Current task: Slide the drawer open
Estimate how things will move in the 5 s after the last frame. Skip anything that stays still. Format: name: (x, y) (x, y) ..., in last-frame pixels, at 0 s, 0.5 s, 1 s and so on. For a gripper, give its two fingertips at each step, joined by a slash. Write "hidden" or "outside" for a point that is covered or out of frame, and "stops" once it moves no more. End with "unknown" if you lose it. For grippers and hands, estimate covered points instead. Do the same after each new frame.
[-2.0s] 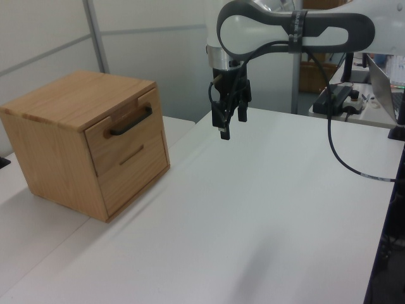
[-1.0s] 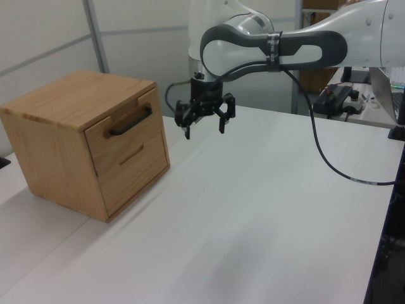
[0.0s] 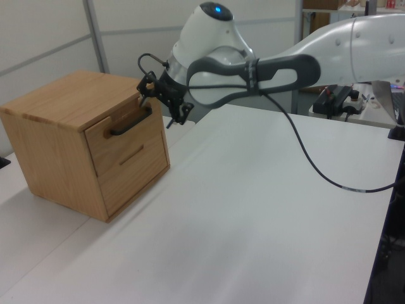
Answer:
wooden drawer with black handle: (103, 123) (103, 123) (103, 123) (103, 123) (103, 123) (103, 123) (105, 124) (110, 125) (117, 127) (122, 129) (128, 131)
gripper: (169, 126)/(144, 106) (150, 129)/(131, 105) (149, 127)/(134, 101) (145, 135)/(129, 111) (137, 126)/(131, 115) (136, 125)/(133, 121) (137, 126)/(135, 121) (145, 127)/(142, 123) (154, 129)/(150, 125) (160, 131)/(157, 127) (168, 134)/(164, 130)

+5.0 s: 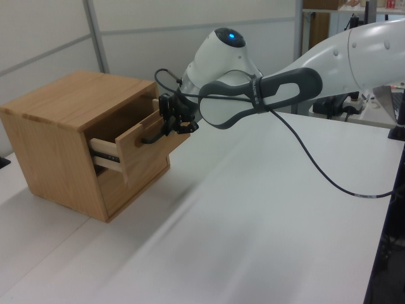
wooden drawer with black handle: (128, 131) (139, 135) (147, 138) (155, 140) (160, 142) stops
gripper: (168, 134)/(164, 130) (178, 143)/(173, 140) (190, 143)/(185, 140) (204, 144)/(199, 141) (213, 142)/(208, 140) (219, 135)/(212, 131) (237, 130)/(221, 126) (257, 135)/(225, 142) (255, 129)/(227, 145) (253, 126)/(233, 145) (249, 130)/(231, 147)

